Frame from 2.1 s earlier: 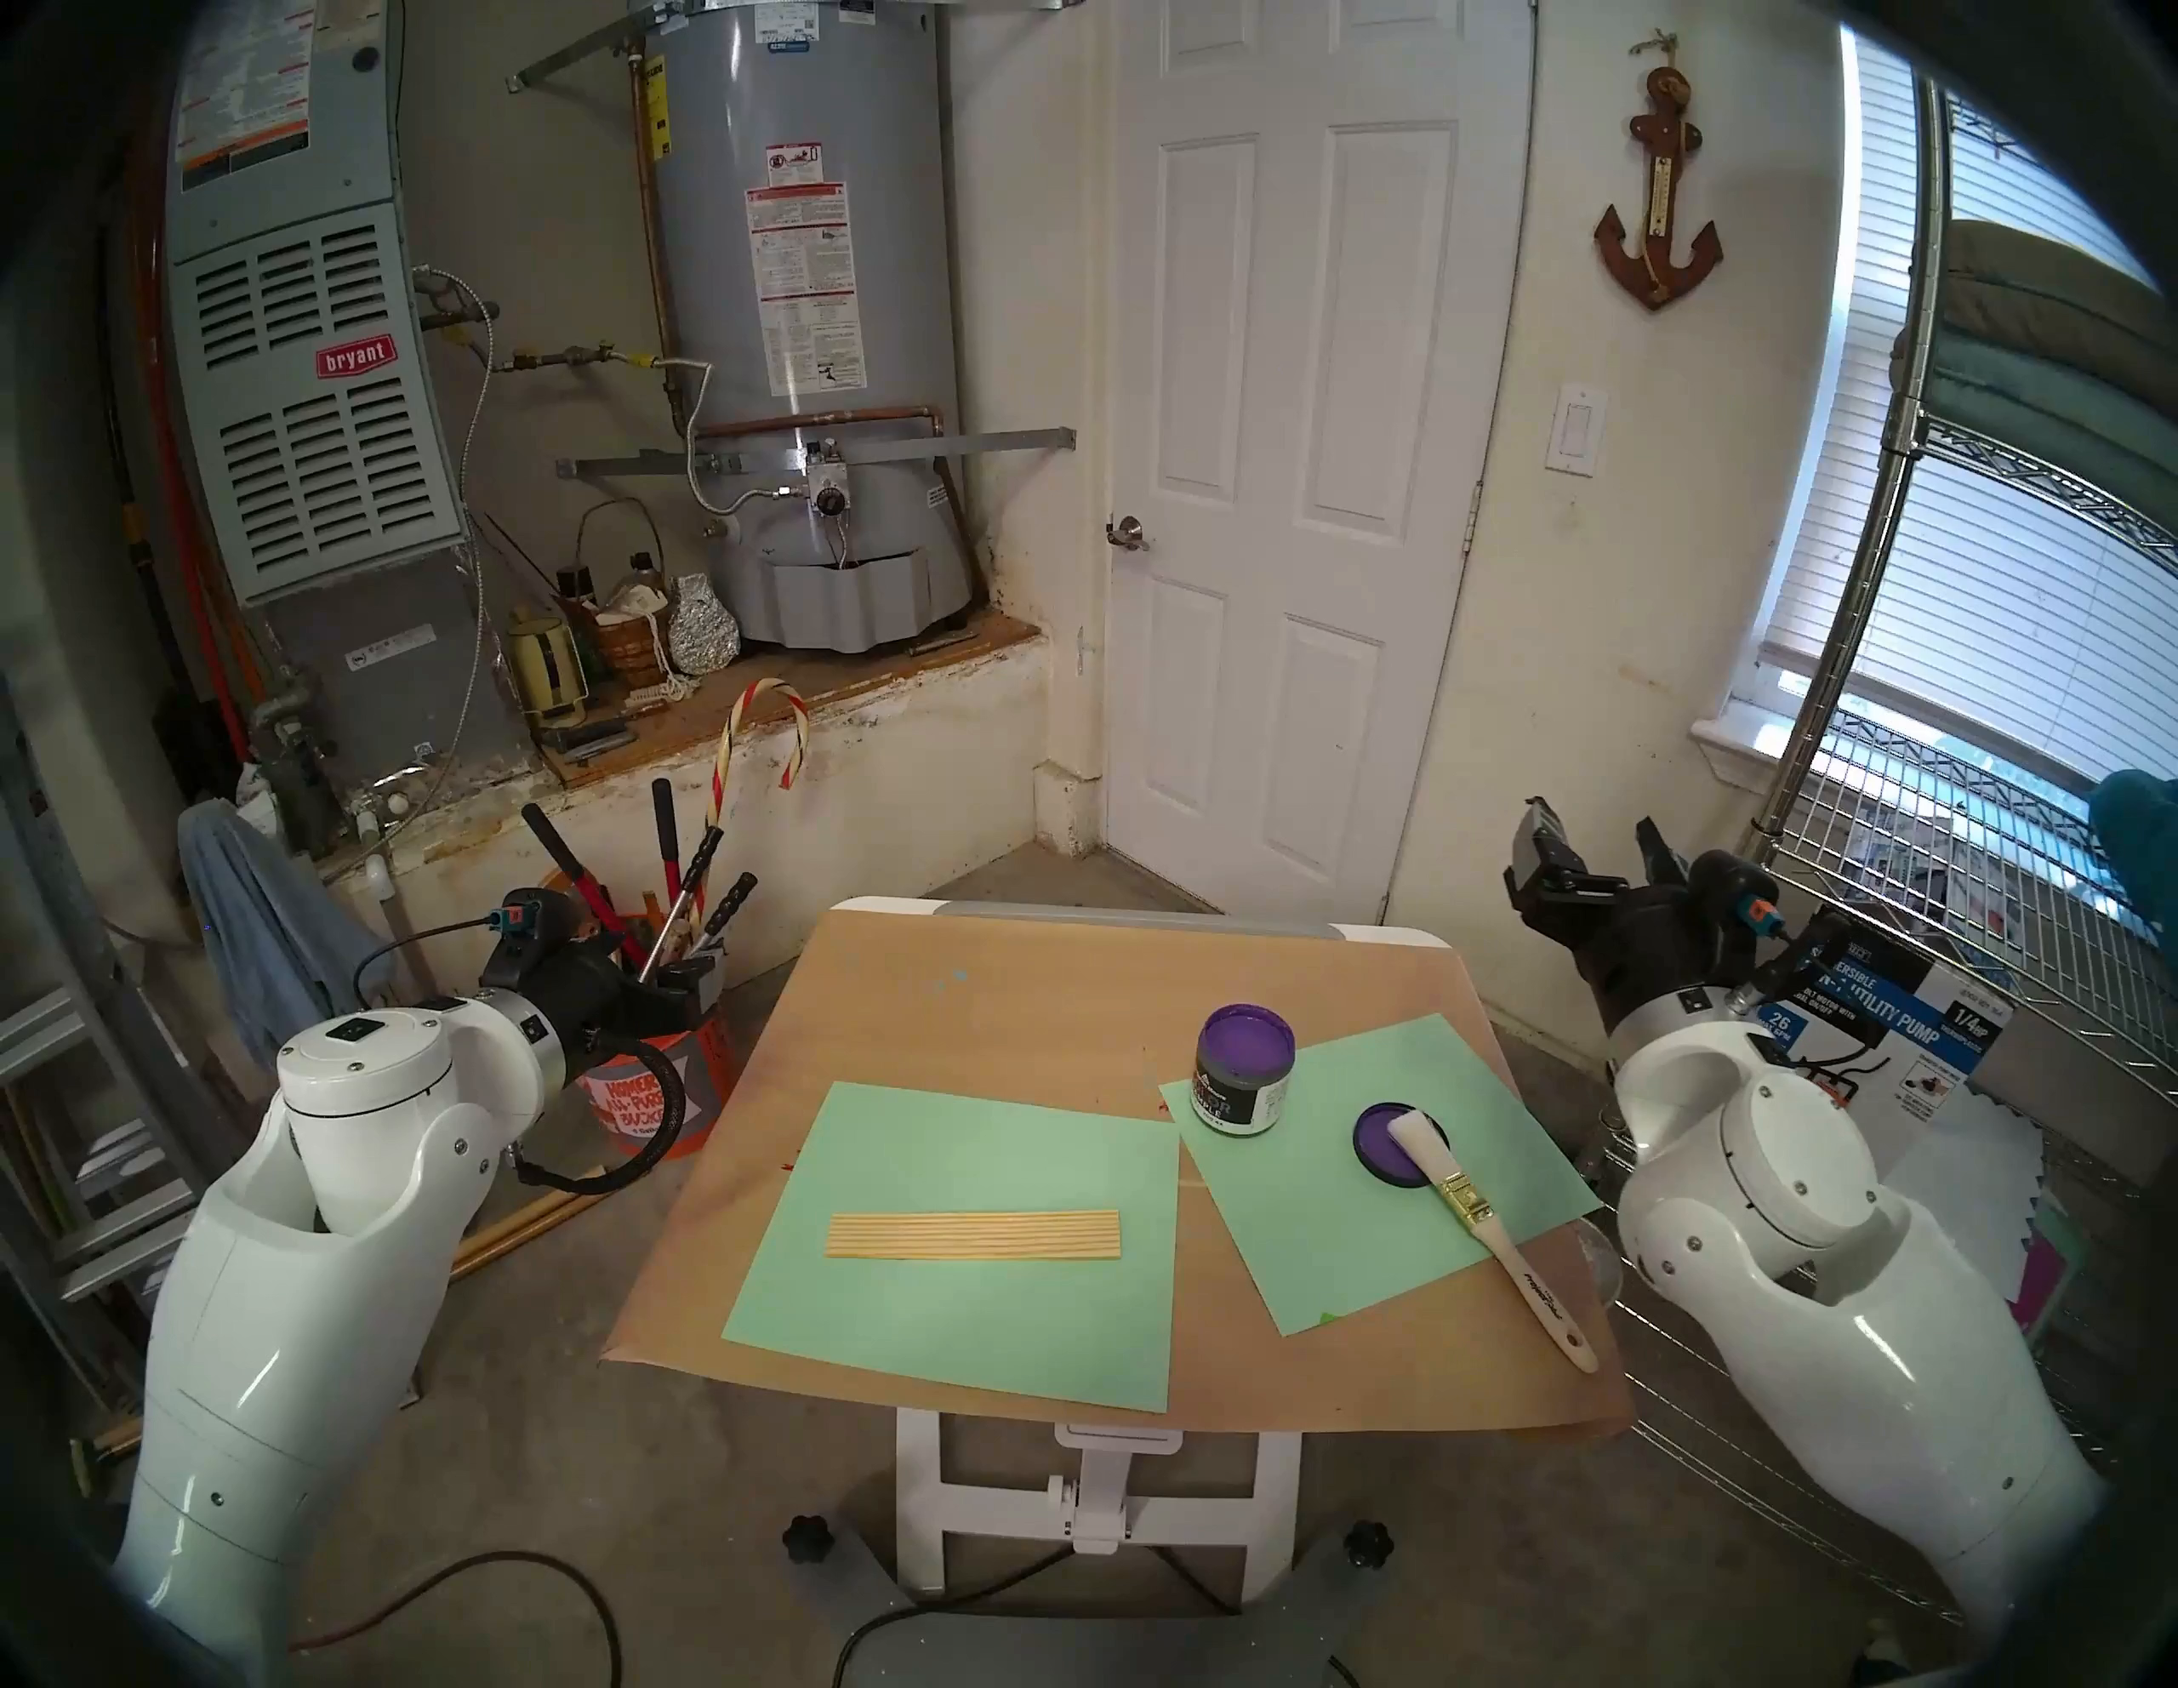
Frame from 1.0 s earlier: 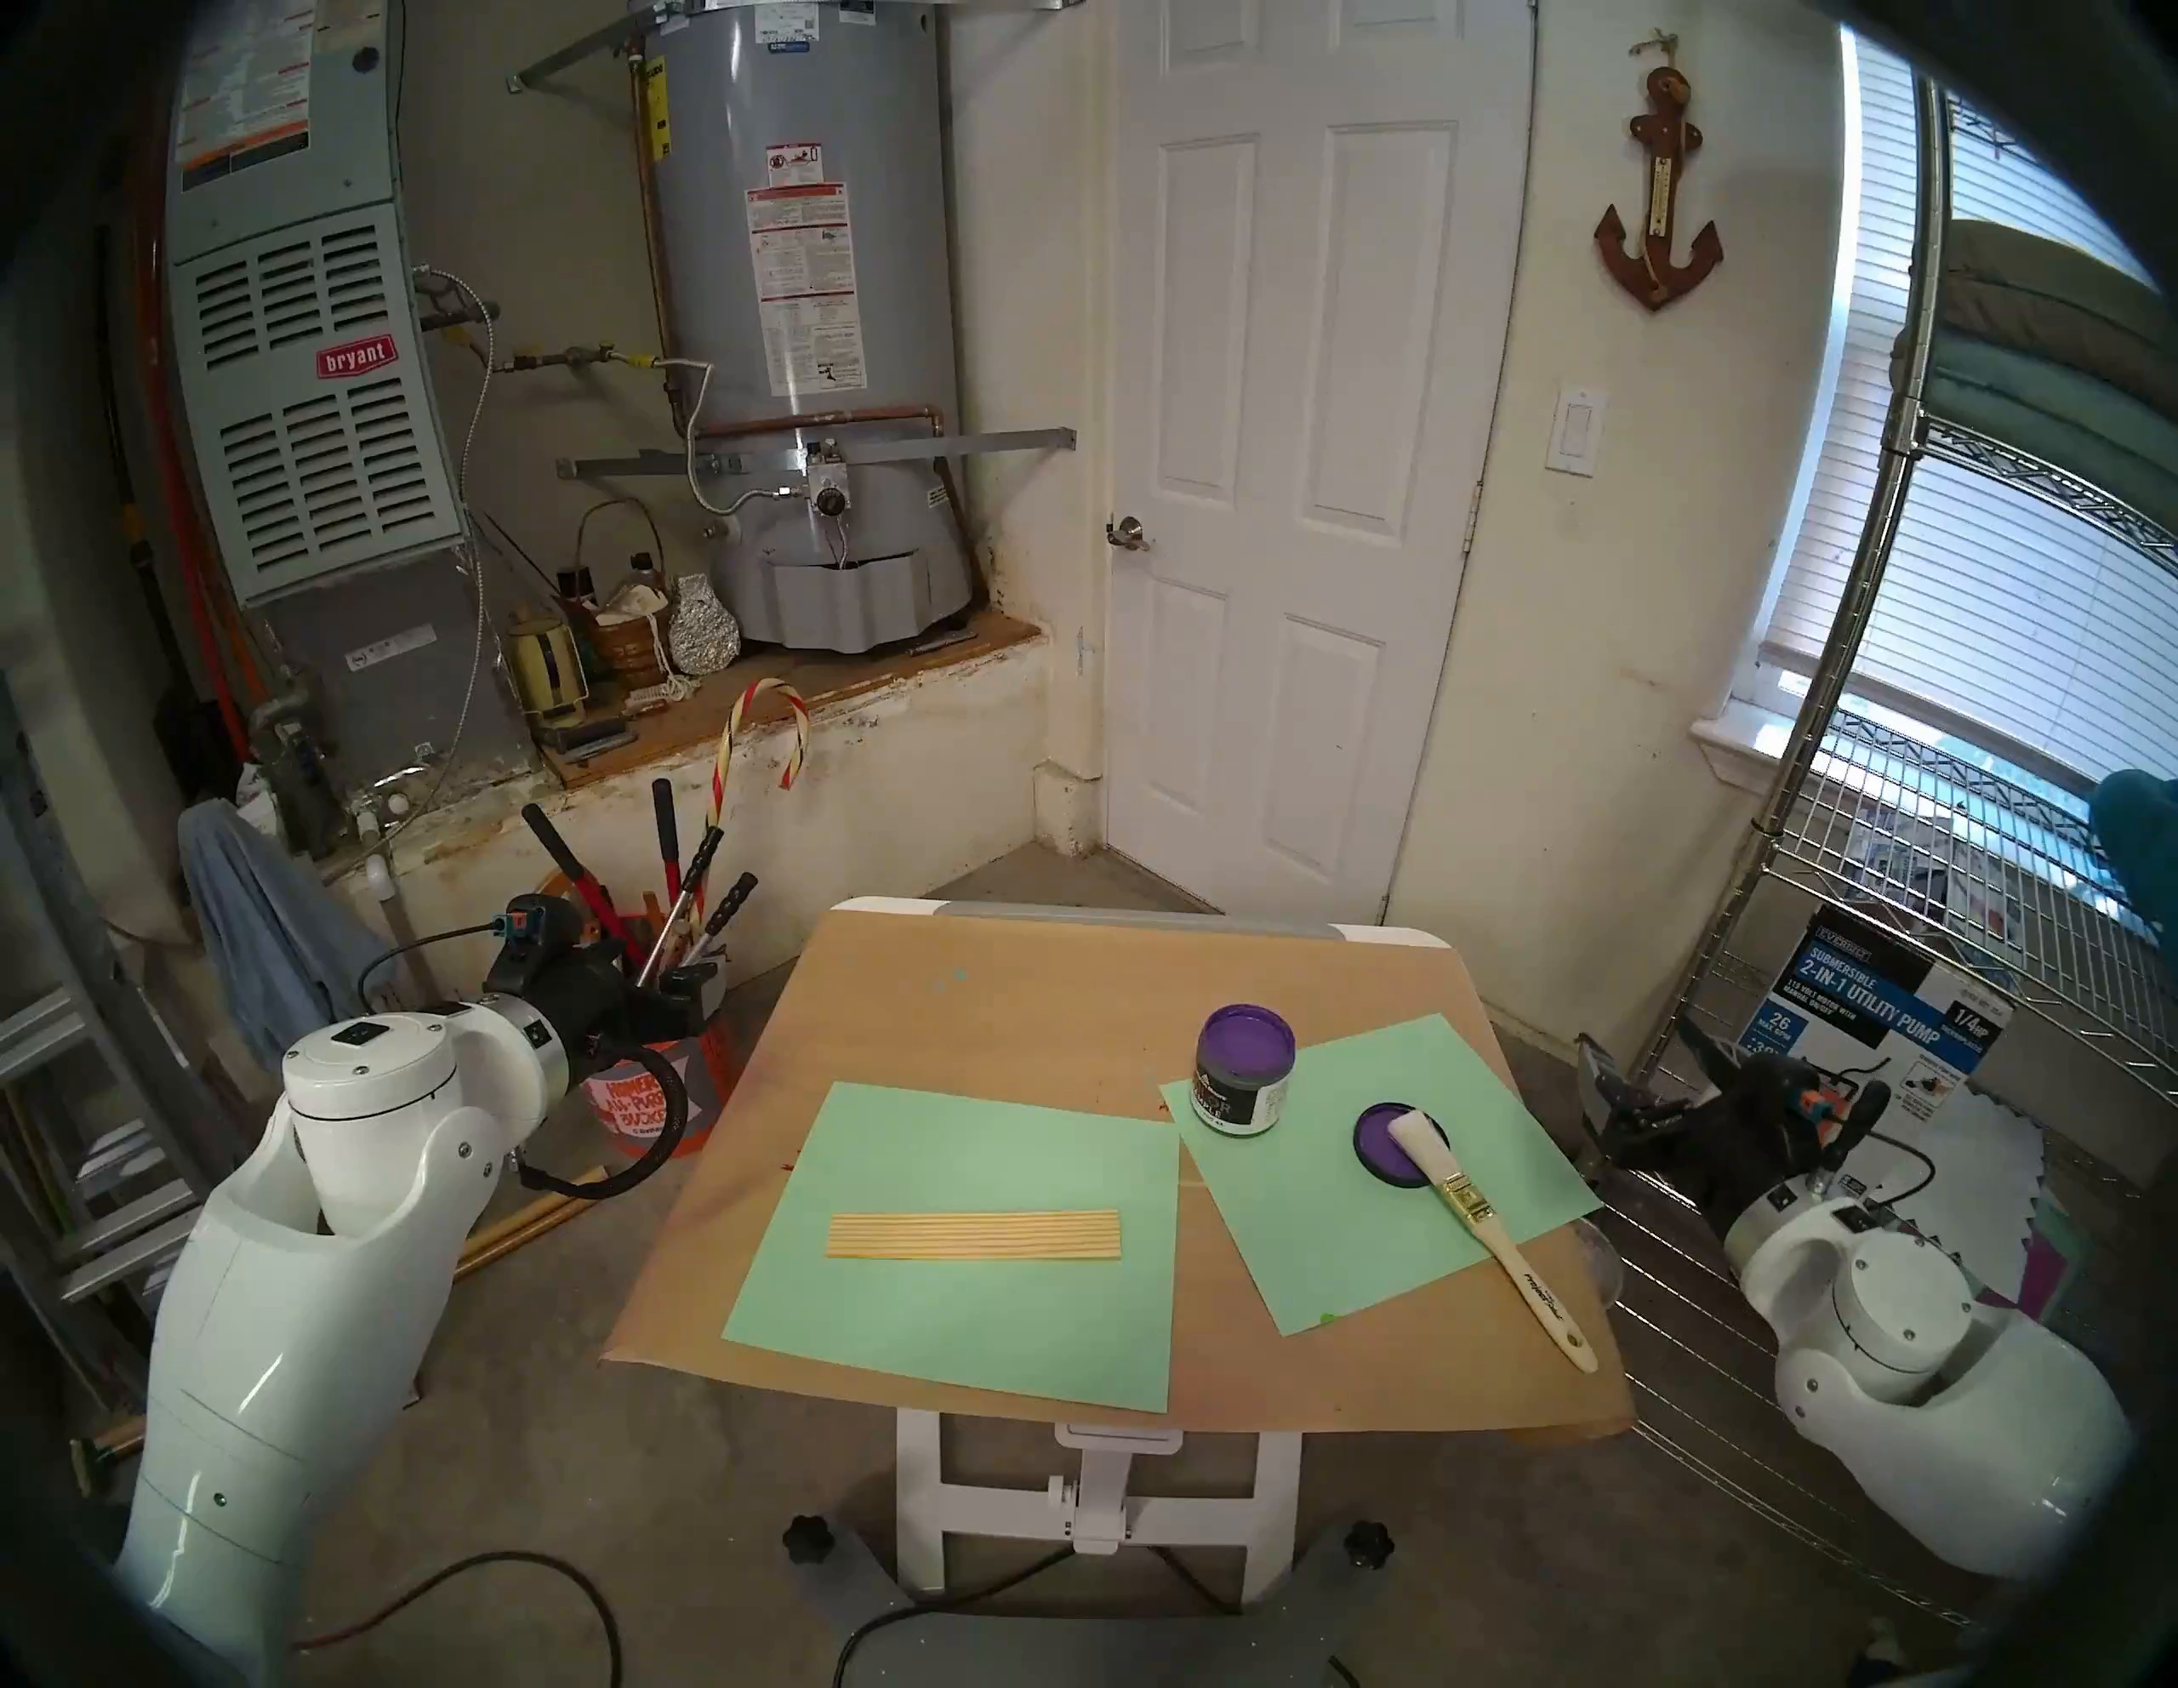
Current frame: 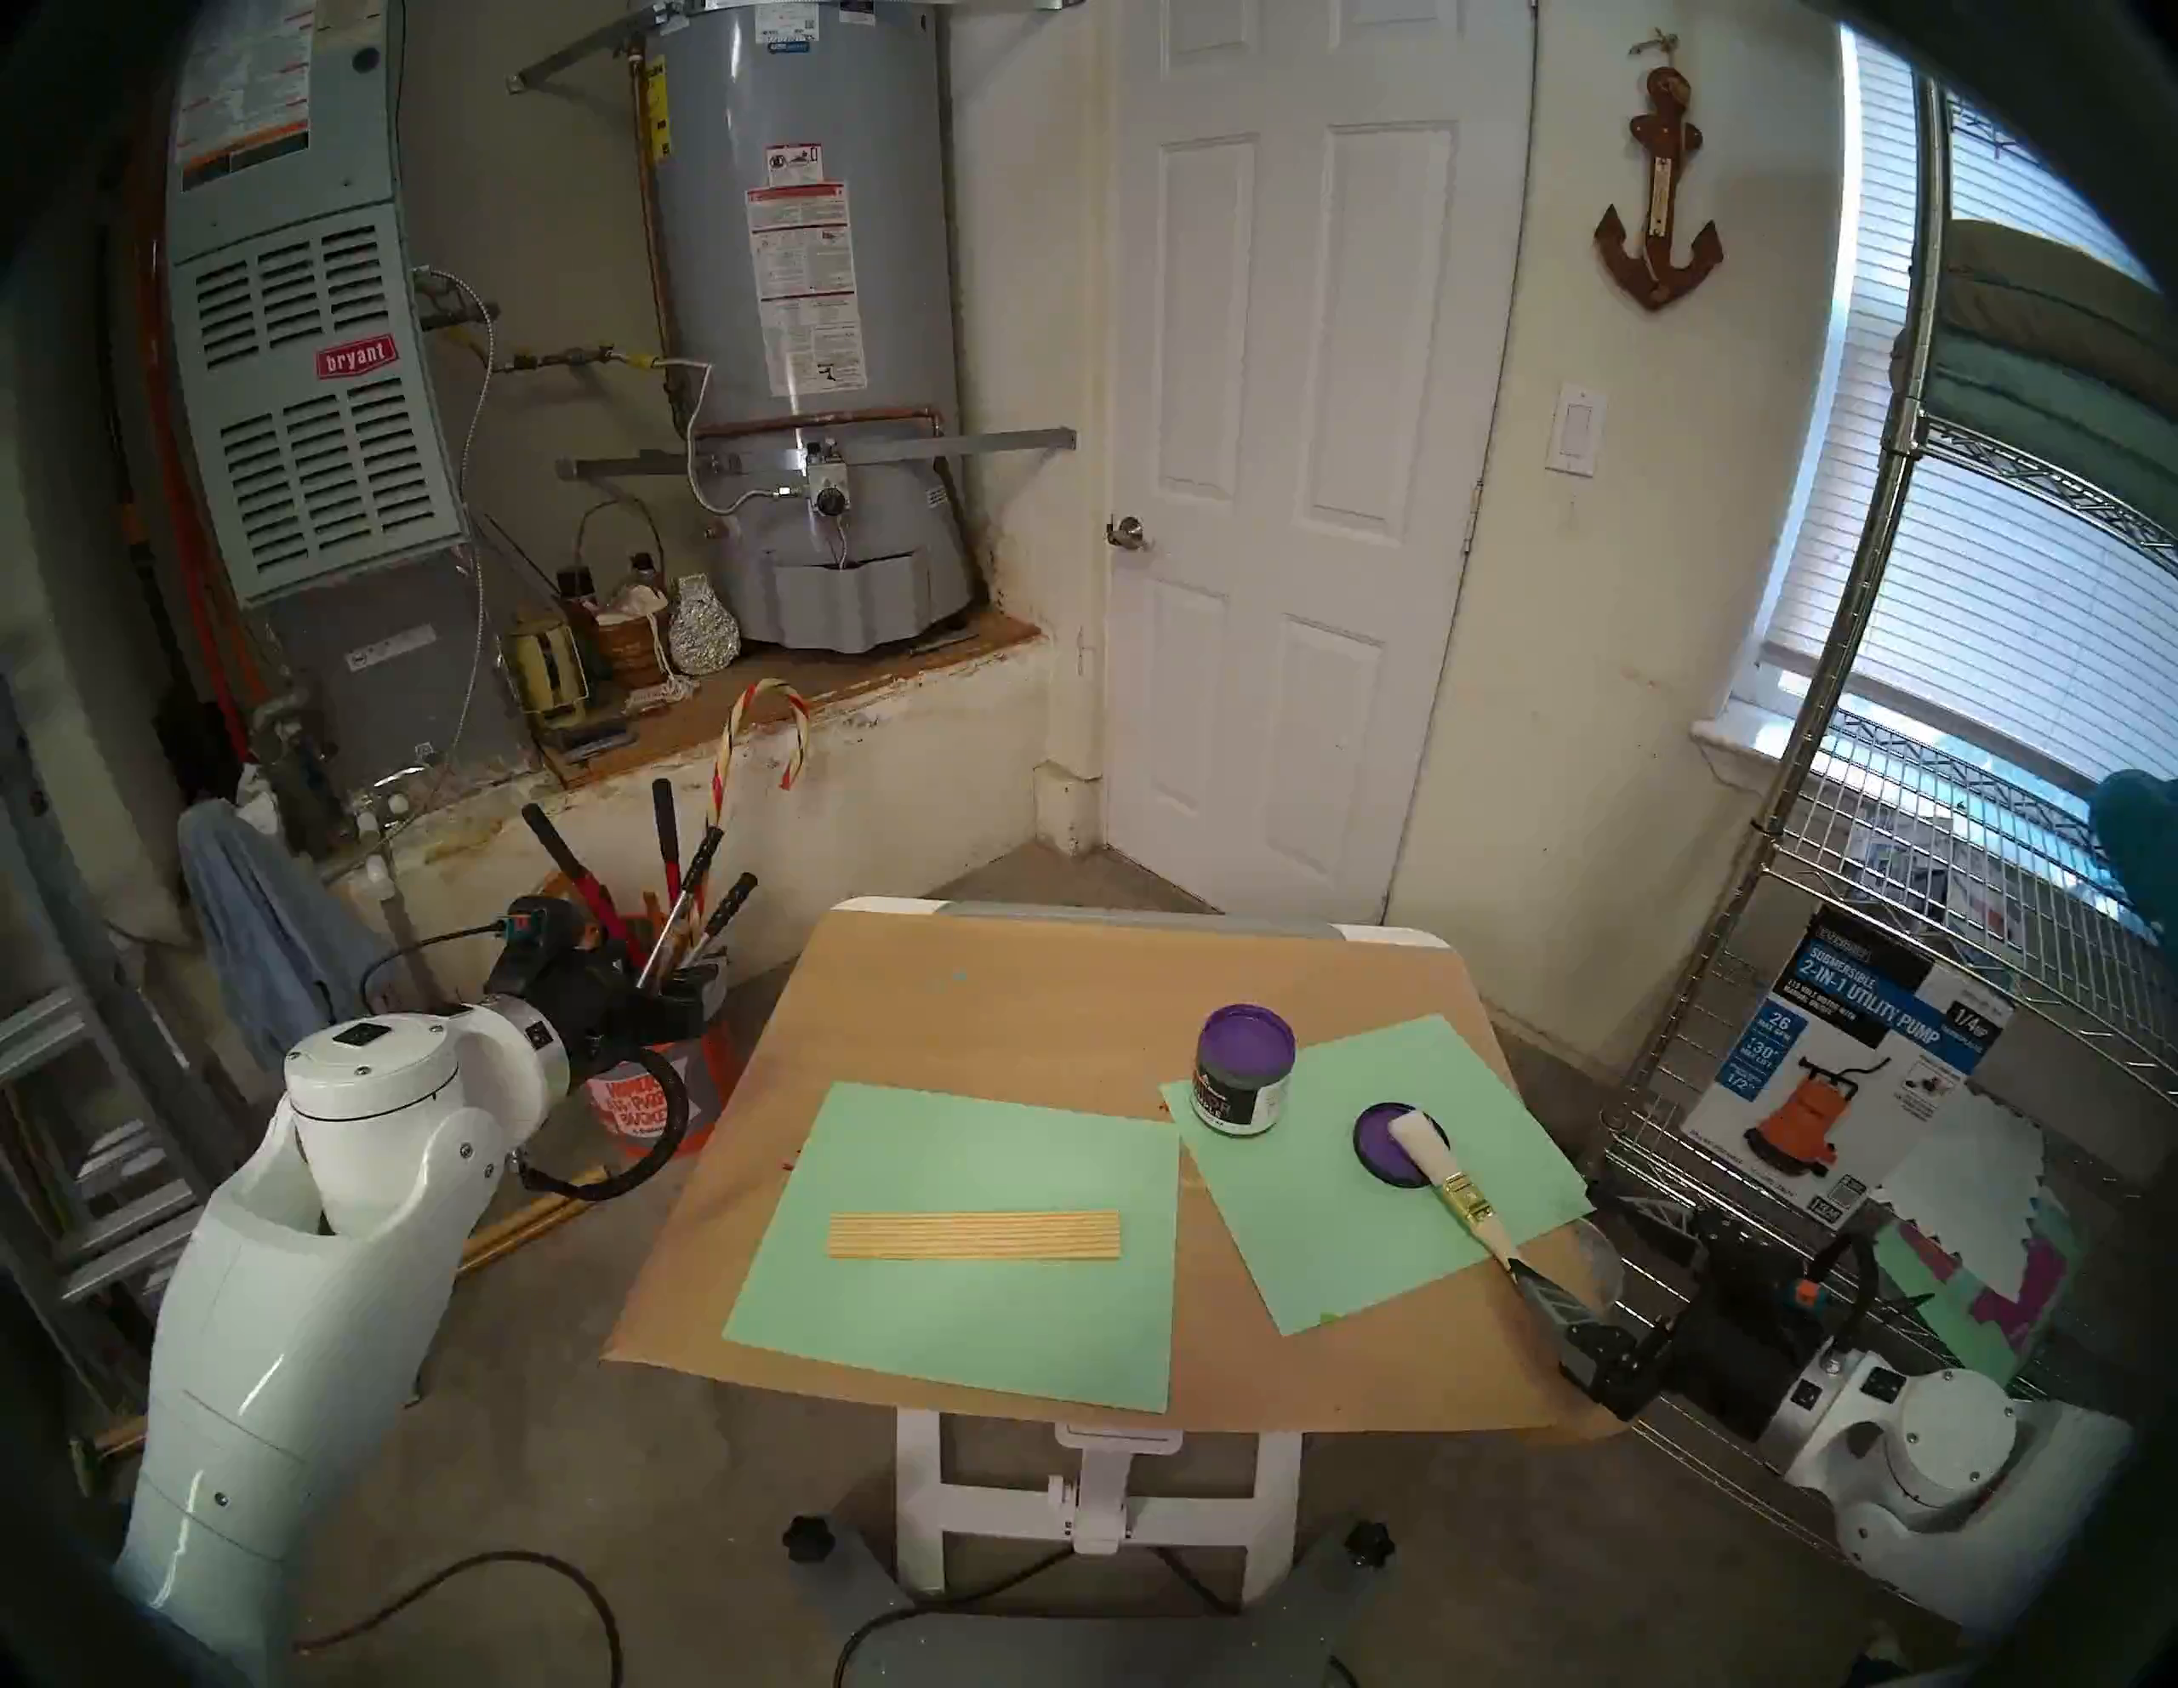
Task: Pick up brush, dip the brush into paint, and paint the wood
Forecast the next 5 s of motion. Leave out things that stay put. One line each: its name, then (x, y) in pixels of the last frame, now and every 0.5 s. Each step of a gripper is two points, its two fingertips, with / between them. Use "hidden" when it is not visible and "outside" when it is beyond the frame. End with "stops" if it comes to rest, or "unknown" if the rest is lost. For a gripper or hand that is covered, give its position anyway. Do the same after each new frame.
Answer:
robot's right gripper: (1585, 1196)/(1509, 1258) (1618, 1221)/(1552, 1309) (1640, 1260)/(1576, 1348) (1594, 1268)/(1526, 1348) (1561, 1247)/(1490, 1316) (1551, 1233)/(1479, 1291) (1534, 1205)/(1462, 1262) (1536, 1190)/(1464, 1245) (1525, 1205)/(1452, 1259) (1520, 1206)/(1448, 1257) (1514, 1200)/(1456, 1240)

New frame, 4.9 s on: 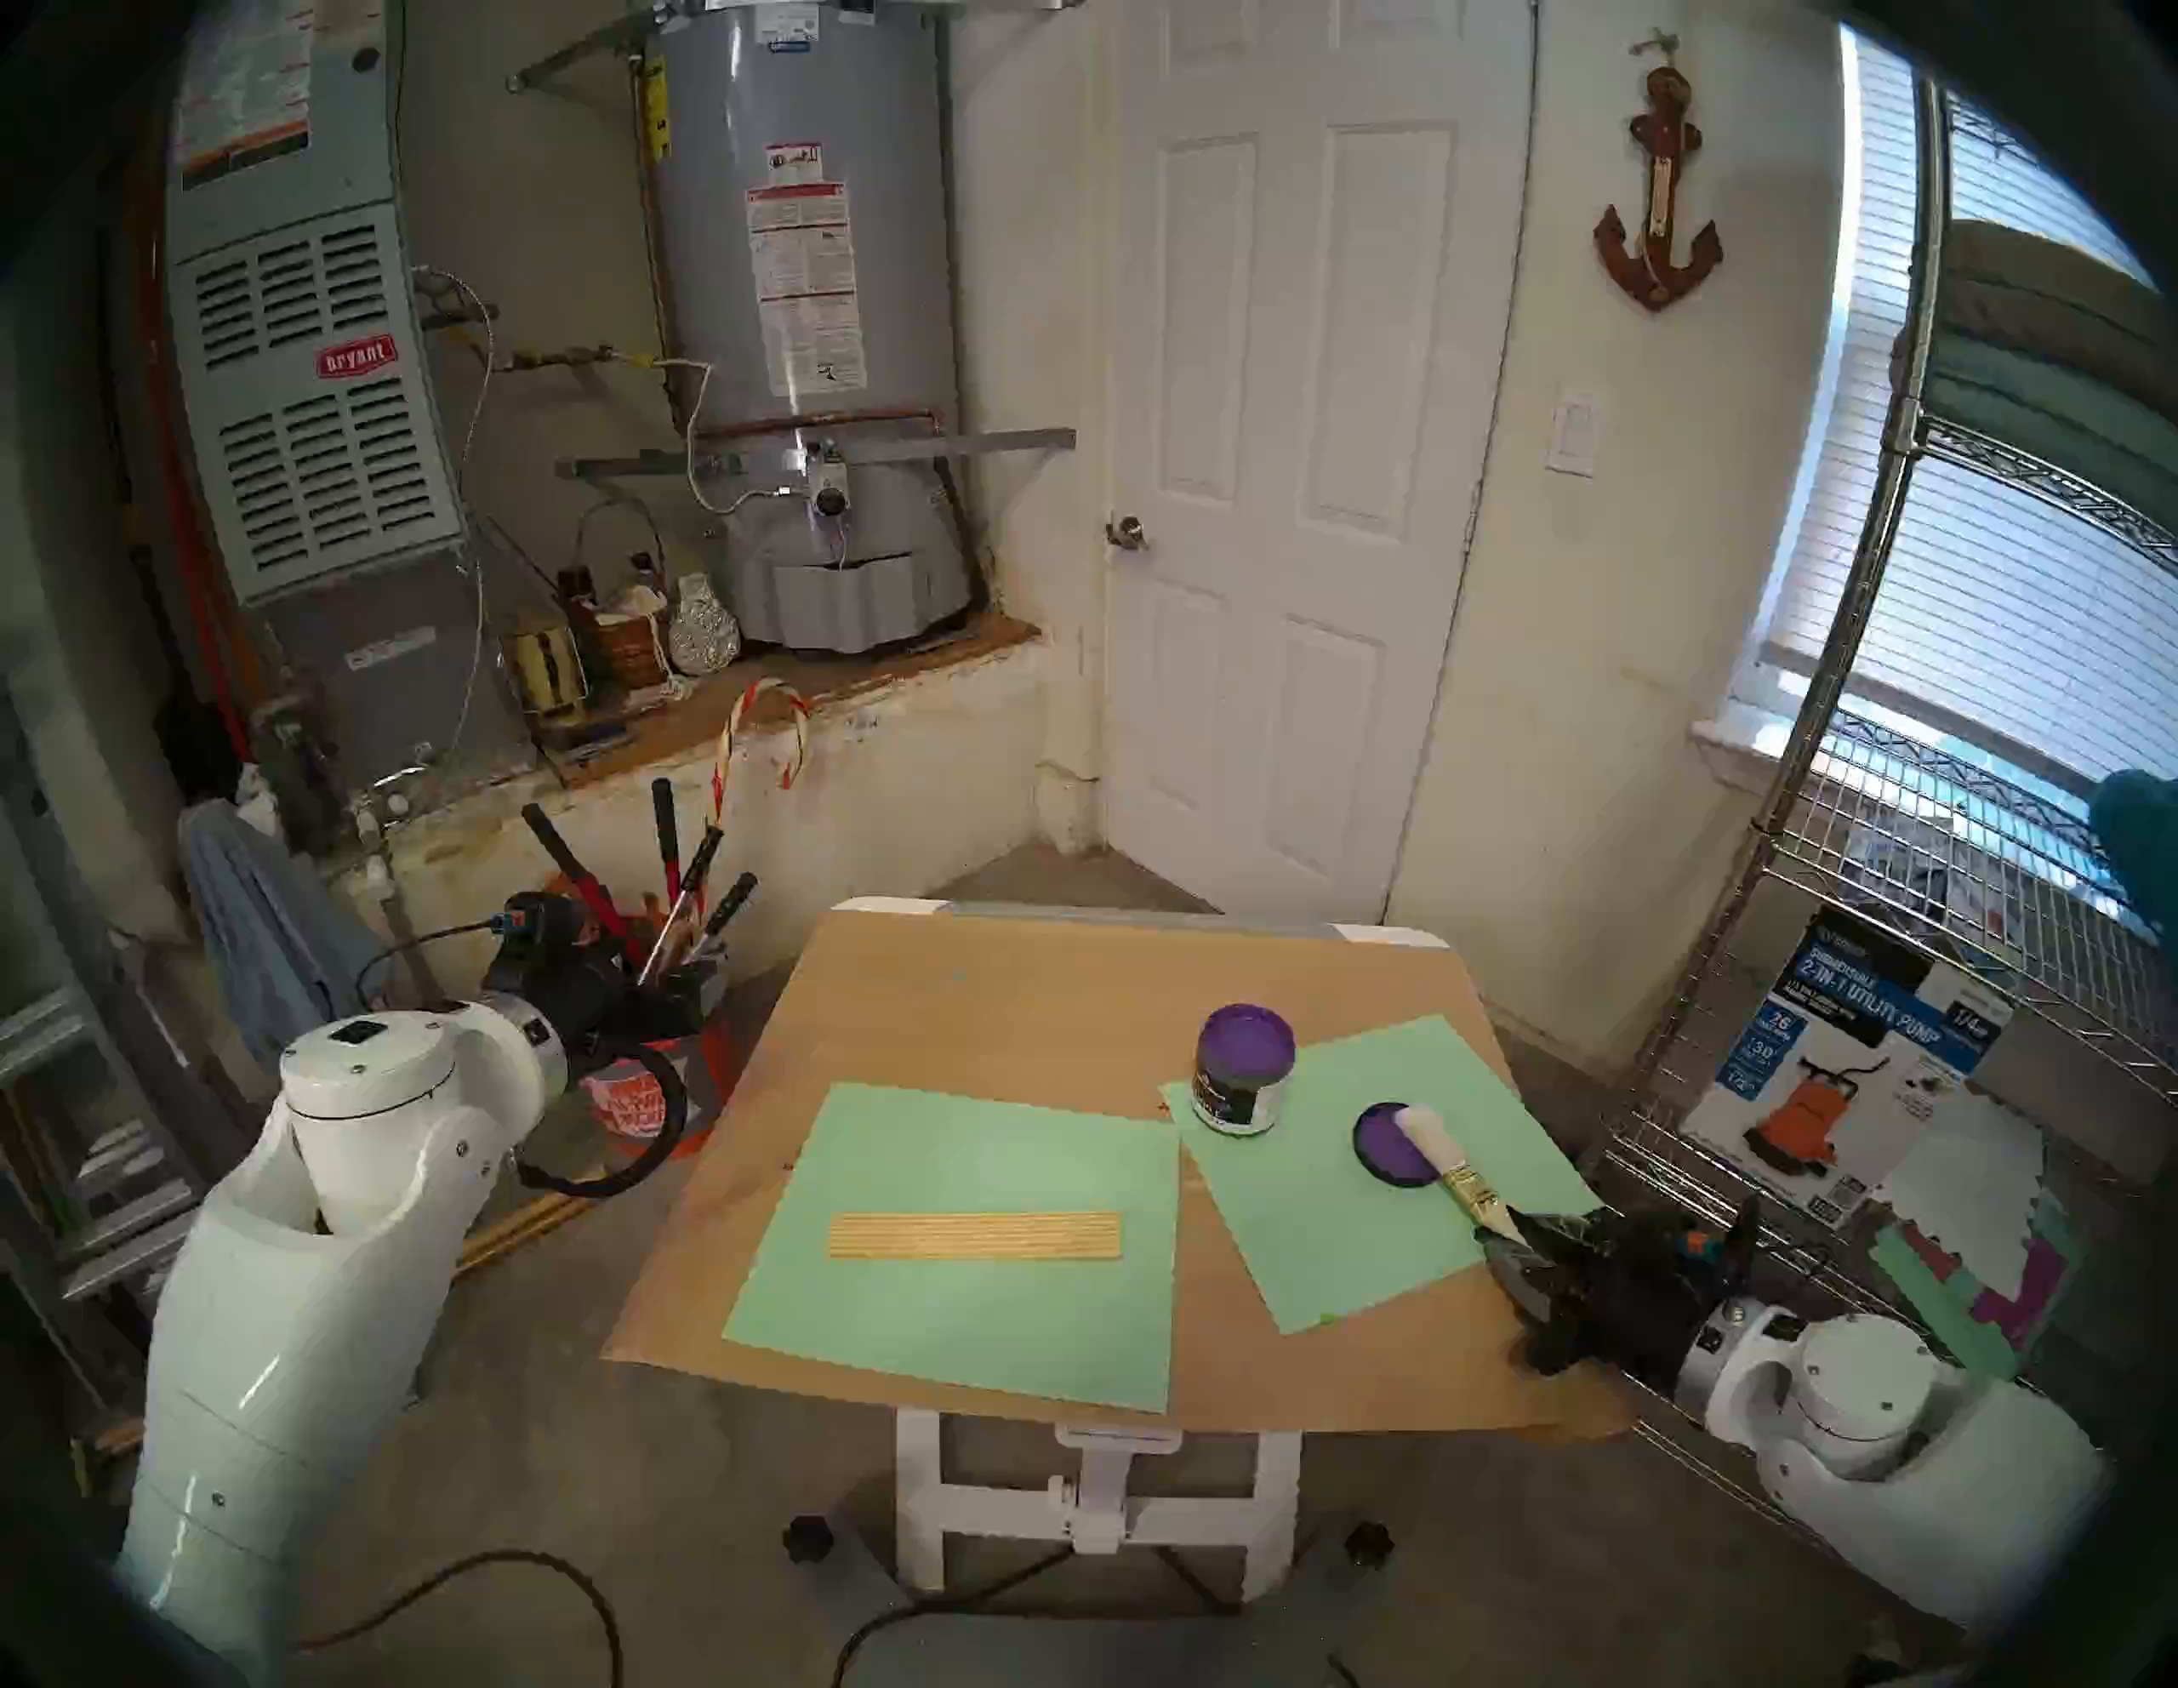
wooden paintbrush: (1494, 1218) (1494, 1205) (1517, 1145) (1519, 1114) (1512, 1134) (1514, 1156) (1512, 1158) (1508, 1154) (1513, 1151) (1509, 1164) (1507, 1176)
robot's right gripper: (1514, 1201)/(1455, 1241) (1500, 1203)/(1472, 1224) (1523, 1167)/(1508, 1183) (1533, 1119)/(1528, 1128) (1529, 1146)/(1526, 1157) (1527, 1166)/(1525, 1177) (1529, 1171)/(1528, 1182) (1518, 1158)/(1518, 1174) (1526, 1146)/(1526, 1169) (1523, 1155)/(1523, 1185) (1520, 1163)/(1520, 1195)

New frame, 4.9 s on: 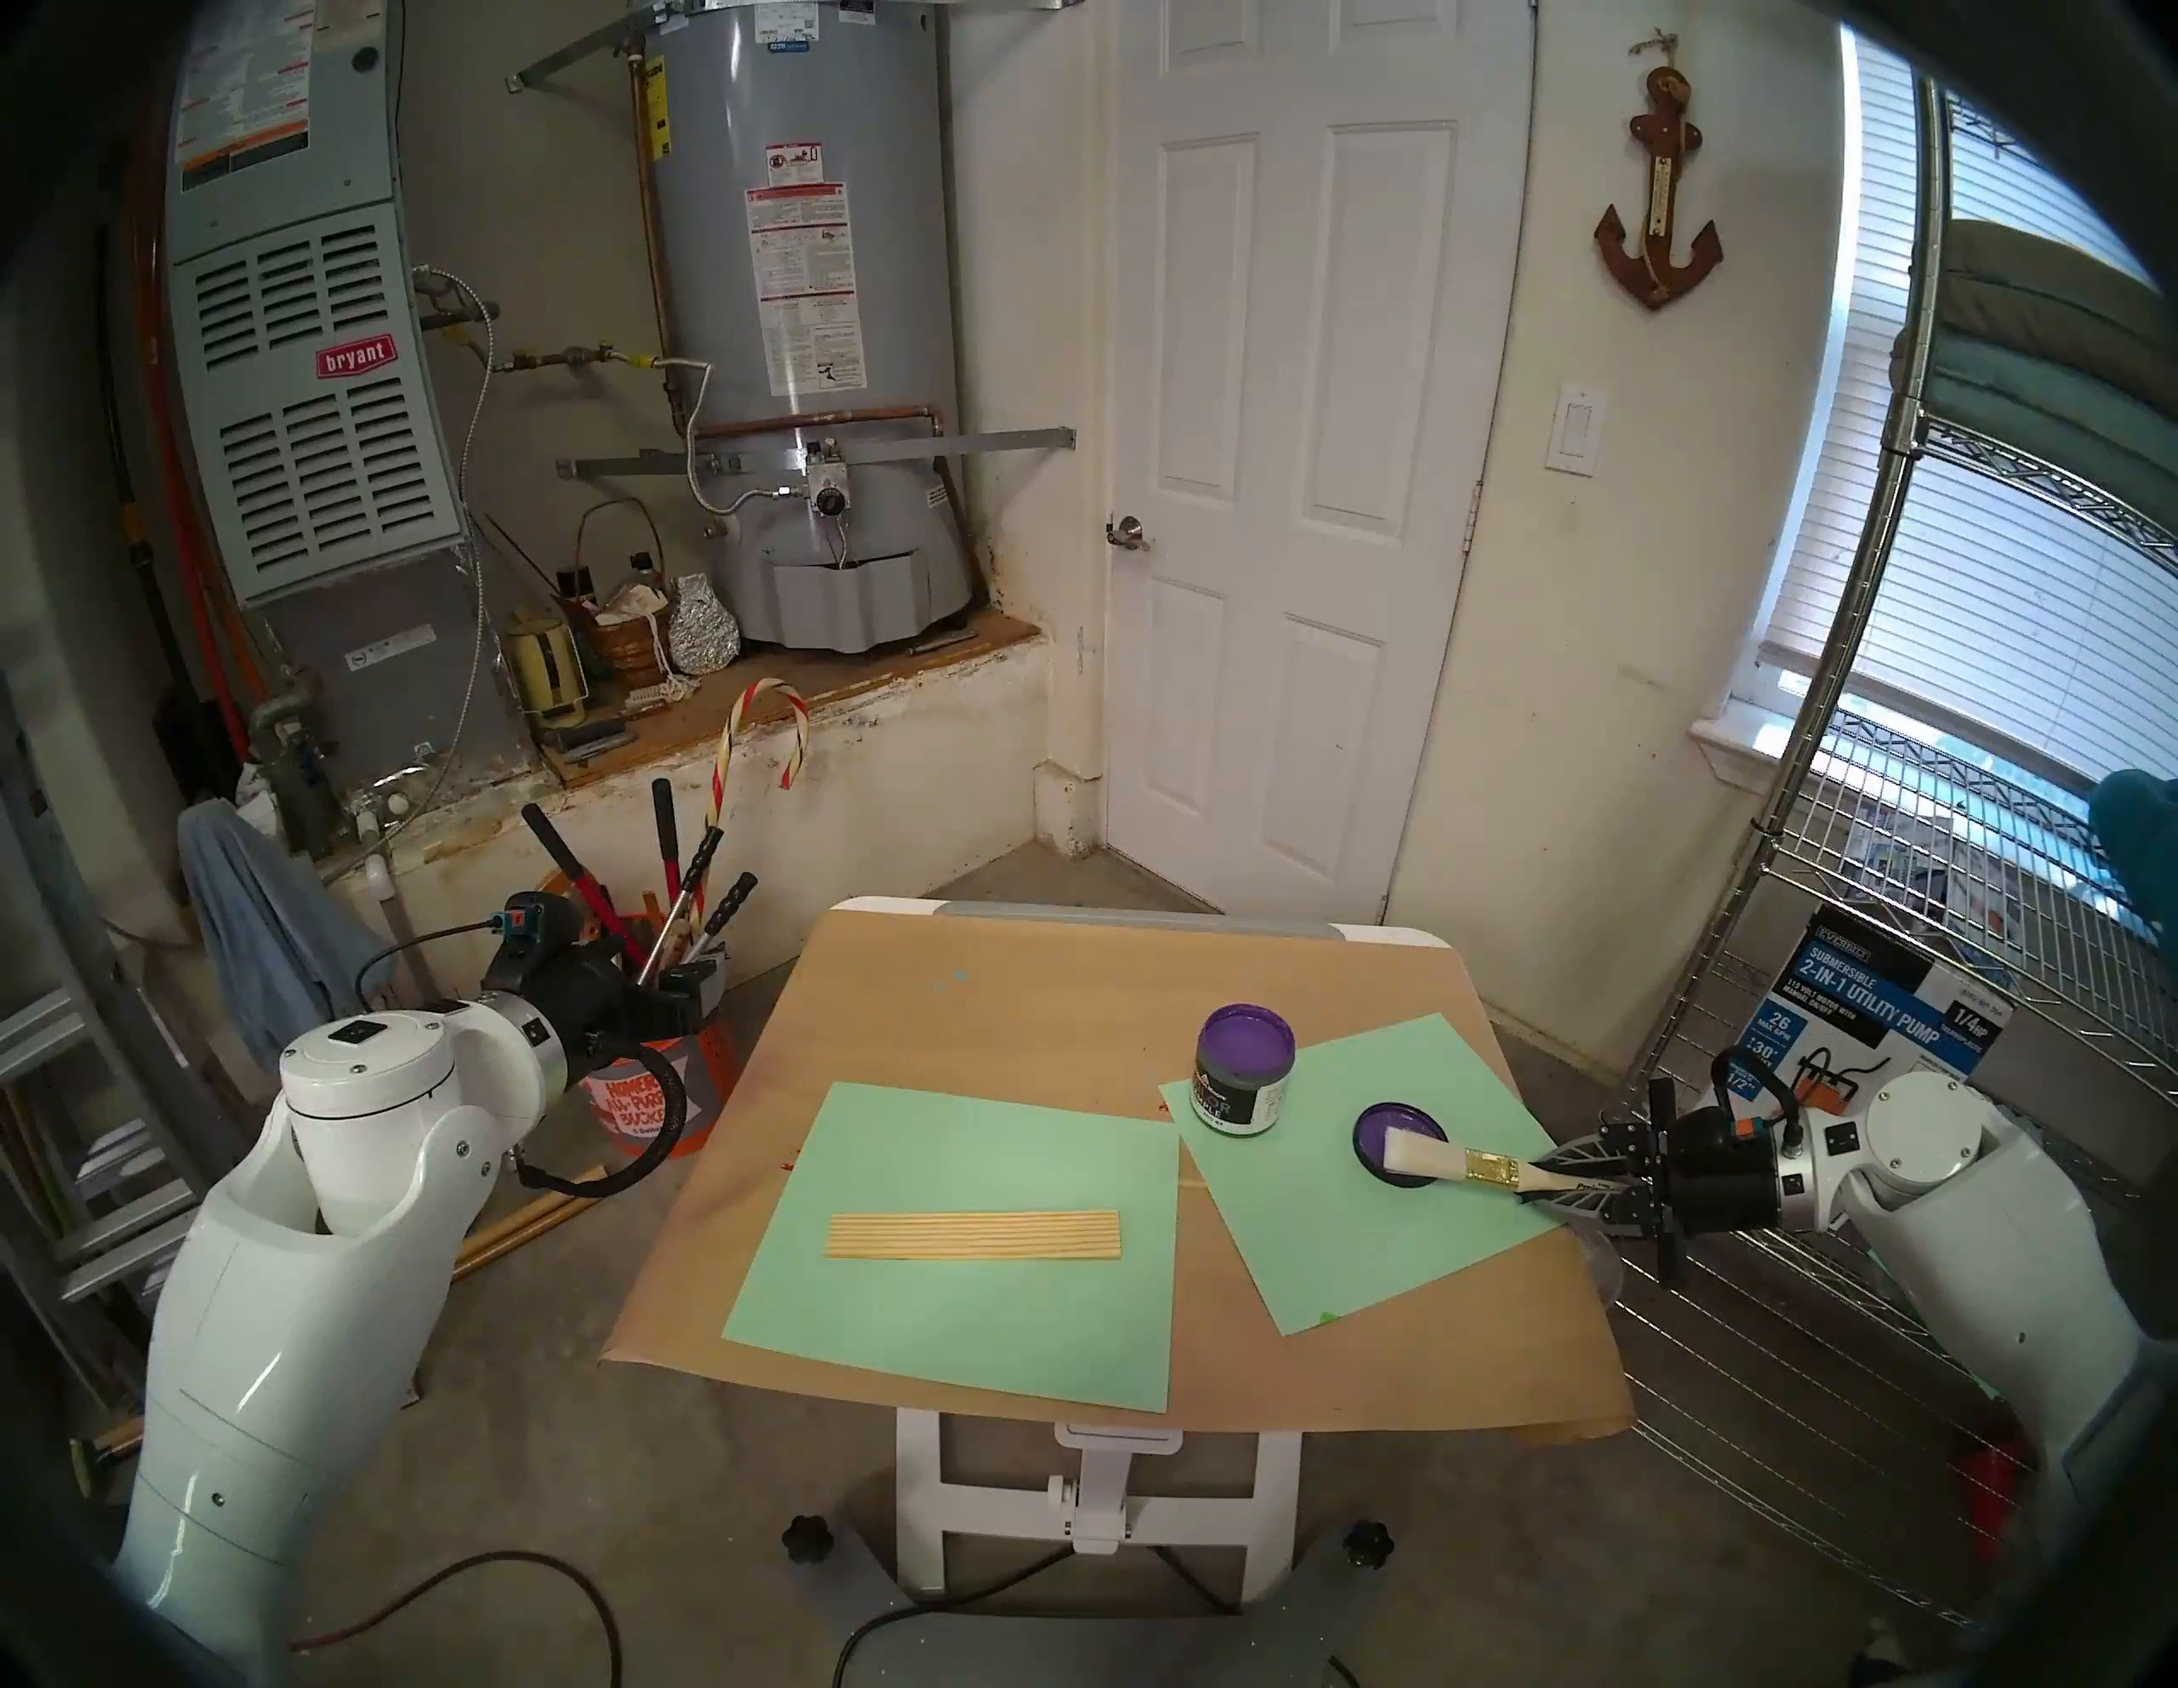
robot's right gripper: (1521, 1165)/(1521, 1196) (1514, 1156)/(1513, 1199) (1509, 1152)/(1507, 1199) (1518, 1107)/(1511, 1181) (1642, 960)/(1618, 1016) (1722, 1029)/(1703, 1054) (1765, 1136)/(1751, 1138) (1767, 1209)/(1765, 1199) (1751, 1261)/(1747, 1237) (1726, 1275)/(1709, 1234) (1711, 1309)/(1696, 1251)

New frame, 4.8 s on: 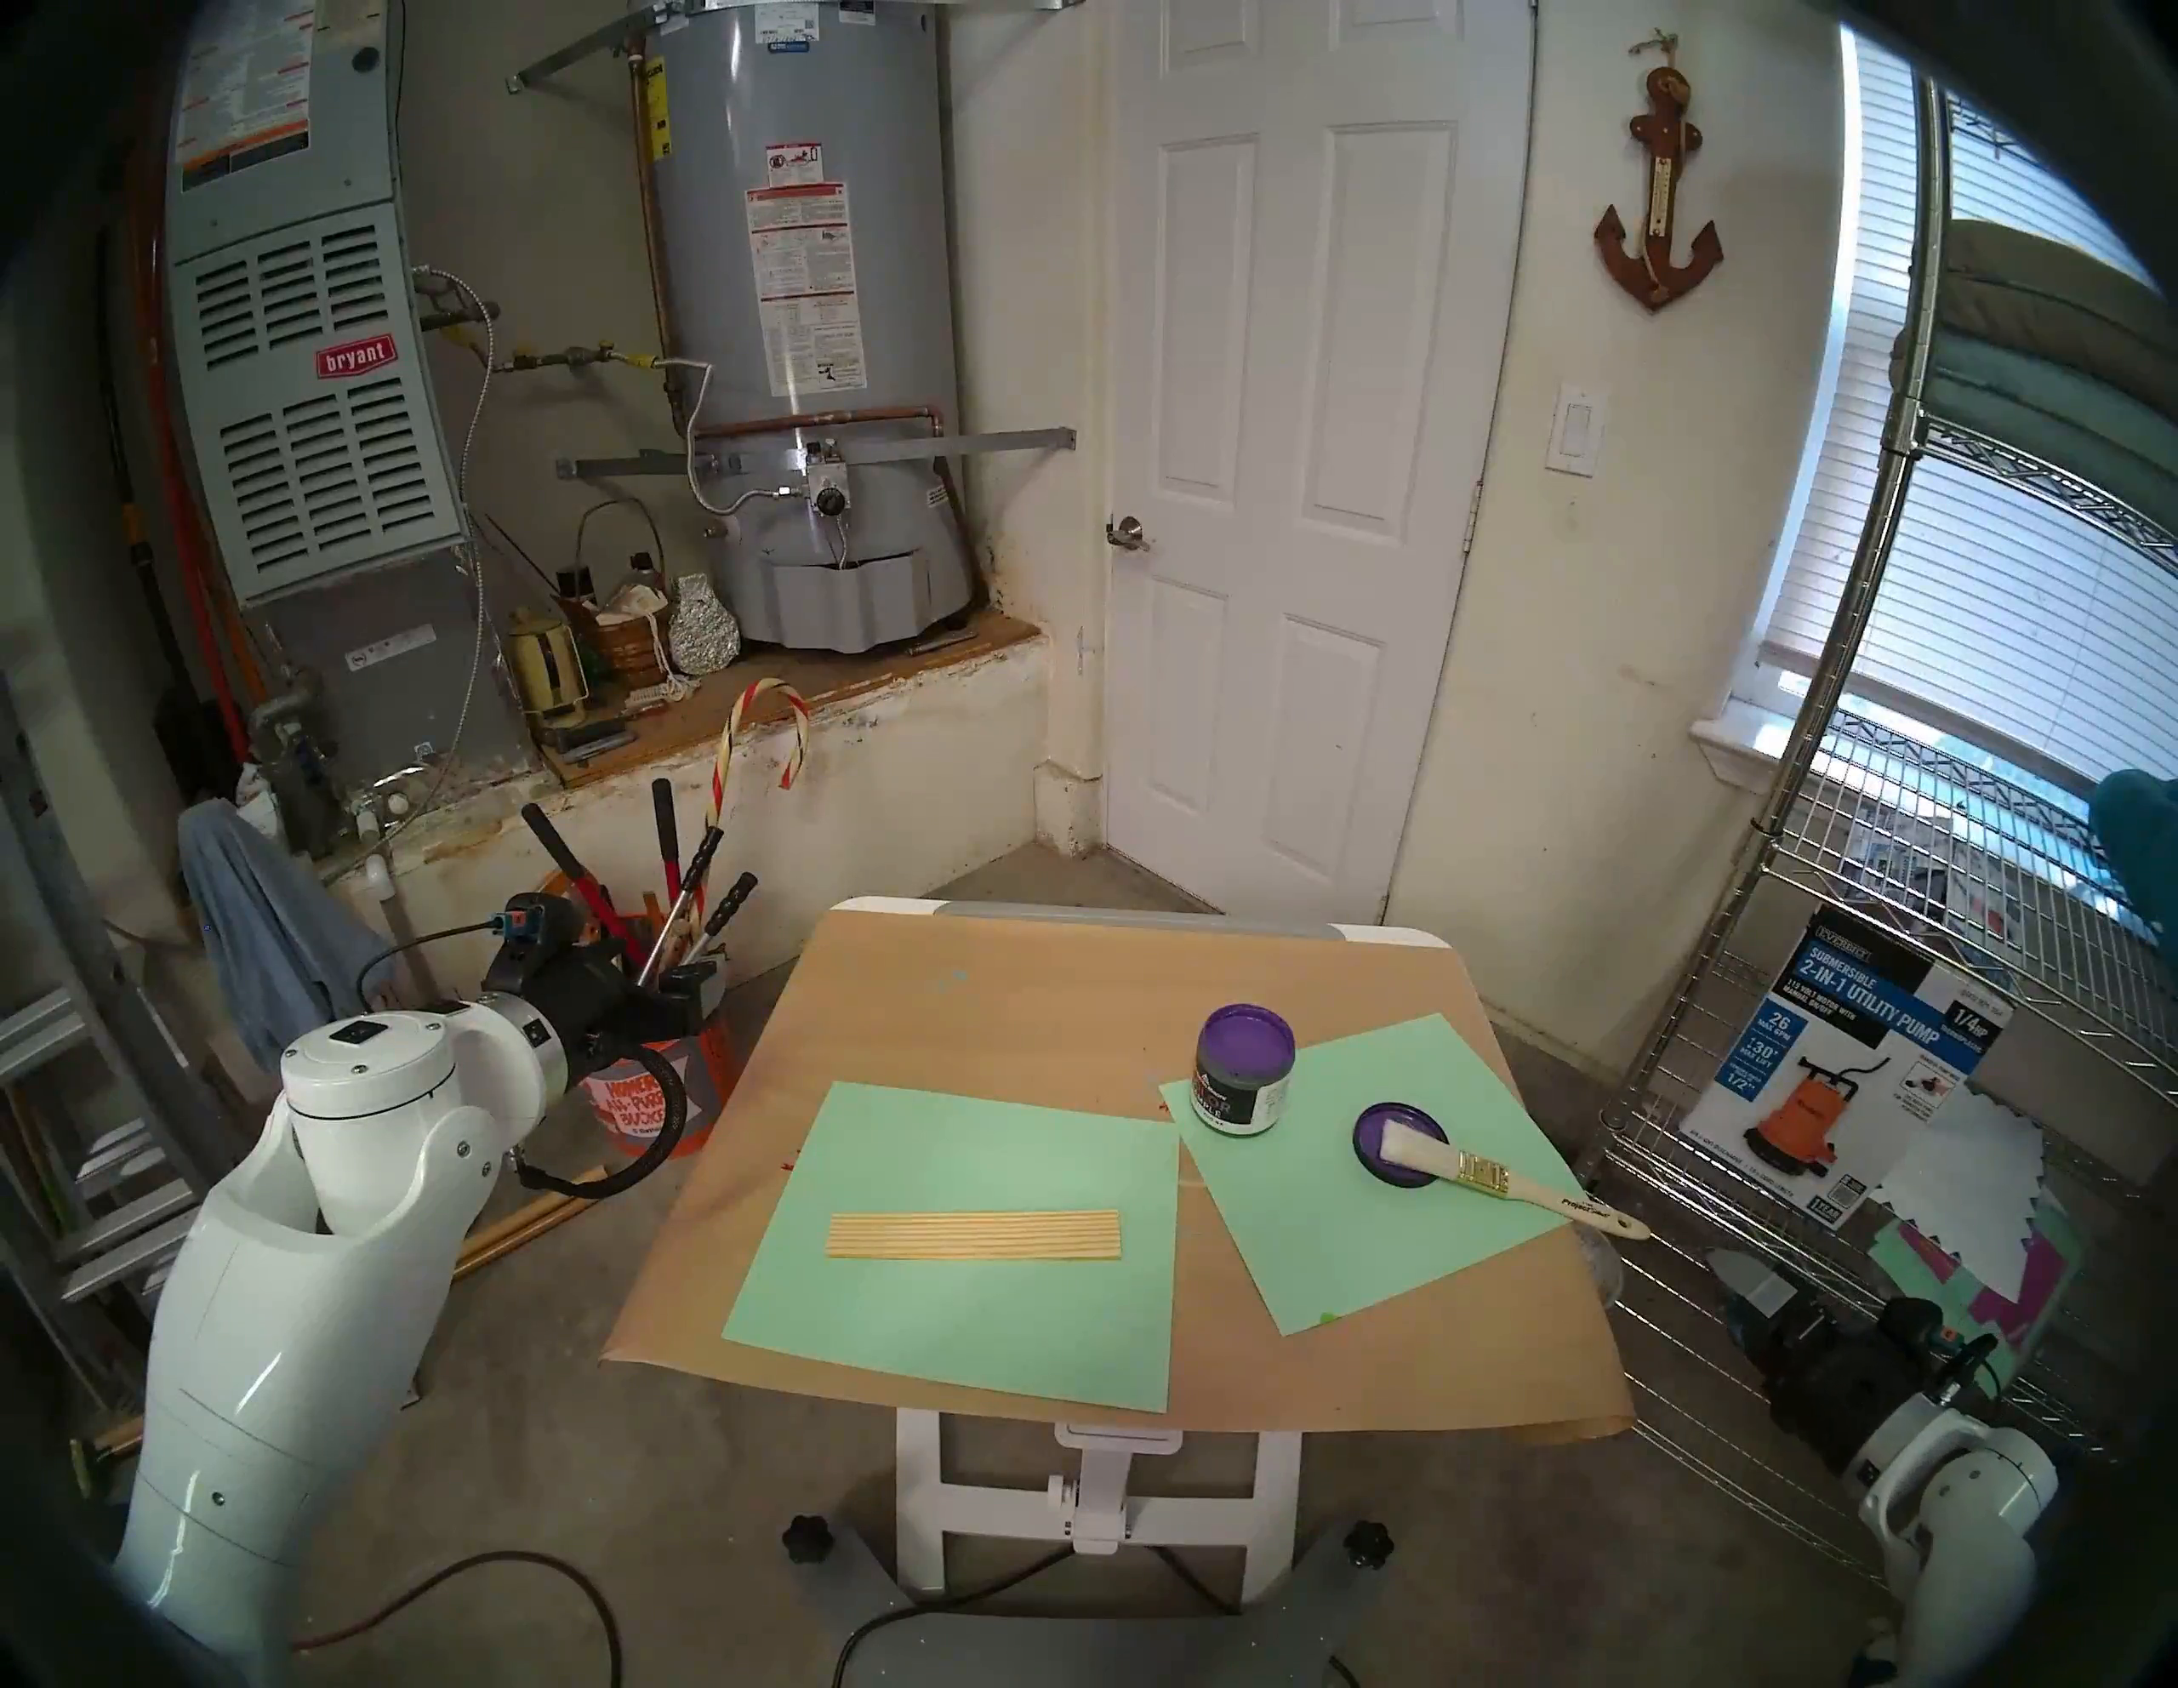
robot's right gripper: (1718, 1303)/(1699, 1249) (1702, 1313)/(1696, 1253) (1663, 1289)/(1662, 1230) (1639, 1282)/(1636, 1221) (1619, 1265)/(1617, 1205) (1608, 1249)/(1608, 1188) (1602, 1236)/(1601, 1173) (1601, 1227)/(1601, 1163) (1602, 1213)/(1601, 1150) stops

